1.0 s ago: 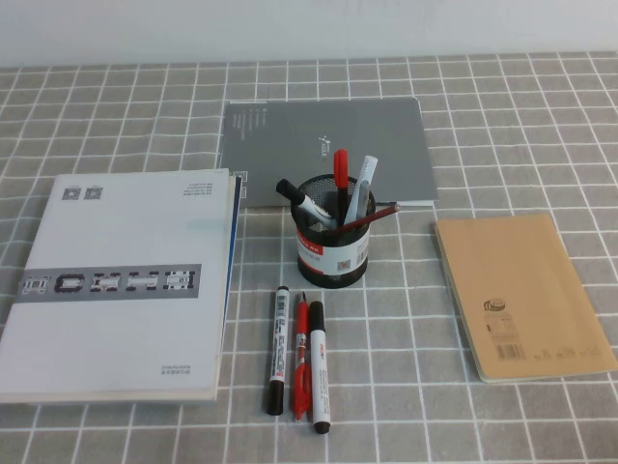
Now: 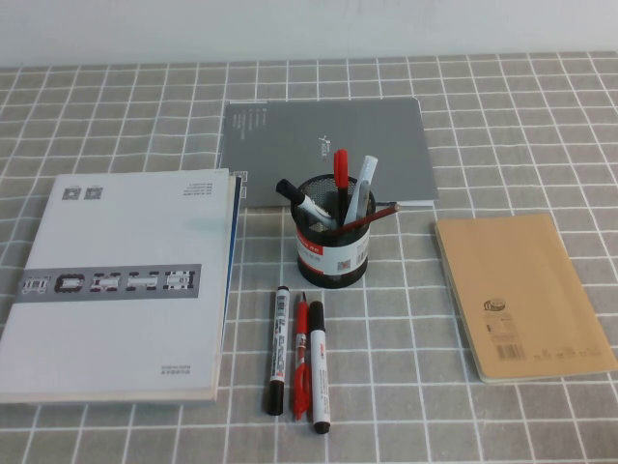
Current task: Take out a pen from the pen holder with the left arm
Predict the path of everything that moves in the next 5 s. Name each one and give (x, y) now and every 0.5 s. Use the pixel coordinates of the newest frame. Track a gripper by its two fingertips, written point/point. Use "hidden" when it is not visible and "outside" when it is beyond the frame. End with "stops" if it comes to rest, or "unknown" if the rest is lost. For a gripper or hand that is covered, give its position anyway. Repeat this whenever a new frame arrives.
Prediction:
white marker with black cap: (319, 214) (319, 214) (319, 214) (319, 214) (319, 214) (319, 214) (321, 216) (321, 214) (323, 192) (282, 162) (152, 220)
black pen with red cap: (342, 207) (342, 207) (342, 207) (342, 207) (342, 207) (342, 207) (342, 207) (352, 210) (365, 220) (356, 211) (349, 207)
translucent white pen: (353, 211) (353, 211) (353, 211) (353, 211) (353, 211) (353, 211) (353, 211) (356, 214) (356, 218) (337, 208) (335, 208)
slim grey pen: (359, 223) (359, 223) (359, 223) (359, 223) (359, 223) (359, 223) (359, 223) (360, 225) (359, 229) (336, 215) (326, 221)
dark red pencil: (353, 225) (353, 225) (353, 225) (353, 225) (353, 225) (353, 225) (353, 225) (354, 226) (347, 233) stops
black robot gripper: outside outside outside (124, 172)/(106, 169) (204, 176)/(173, 174) (284, 180)/(241, 178) (313, 179)/(270, 179) (305, 184)/(286, 176) (302, 160)/(291, 149) (271, 102)/(254, 91) (154, 155)/(137, 150)

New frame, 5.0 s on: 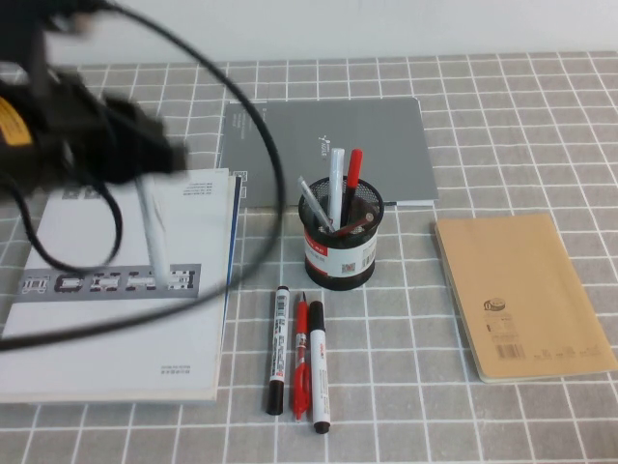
white marker with black cap: (152, 220) (246, 330) (255, 337) (263, 334) stops
black robot gripper: (154, 155)/(137, 150) (258, 258)/(239, 251) (263, 271)/(245, 263) (268, 266)/(255, 239) (244, 308)/(234, 265) (210, 362)/(202, 304) (177, 416)/(170, 344) (115, 419)/(89, 324) (73, 413)/(33, 304) outside outside

